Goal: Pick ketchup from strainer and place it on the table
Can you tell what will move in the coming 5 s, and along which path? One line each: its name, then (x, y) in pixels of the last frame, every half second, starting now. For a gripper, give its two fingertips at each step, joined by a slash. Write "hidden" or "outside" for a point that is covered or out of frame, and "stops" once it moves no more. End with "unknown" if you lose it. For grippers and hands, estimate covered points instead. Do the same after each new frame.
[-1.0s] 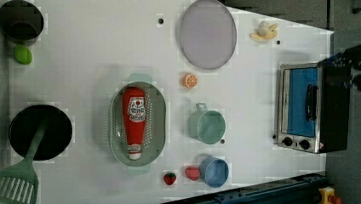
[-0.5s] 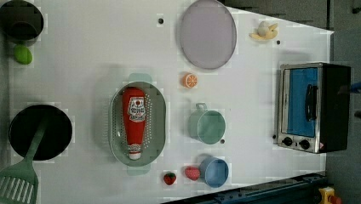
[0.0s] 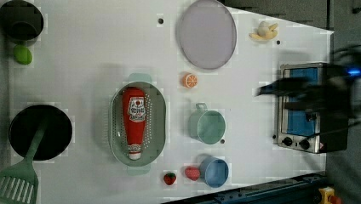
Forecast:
red ketchup bottle: (134, 121) (134, 121) (134, 121) (135, 120) (138, 120) (141, 119) (168, 105) (206, 87) (243, 69) (287, 67) (273, 84)
black robot gripper: (257, 94)/(284, 106) (183, 134)/(207, 138) (150, 129)/(174, 132) (133, 121)/(156, 123) (134, 120)/(154, 122) (136, 119)/(151, 120) (160, 106)/(175, 107) (194, 88)/(209, 91) (228, 70)/(243, 74) (272, 67)/(287, 72) (259, 84)/(273, 88)

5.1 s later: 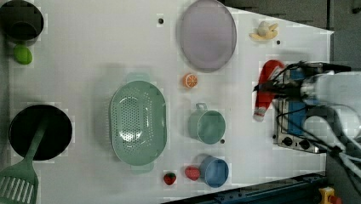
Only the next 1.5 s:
red ketchup bottle: (268, 88) (240, 105) (234, 108) (235, 108)
black robot gripper: (254, 88)/(267, 92) (230, 105)/(243, 108) (243, 93)/(261, 102) (280, 69)/(297, 85)

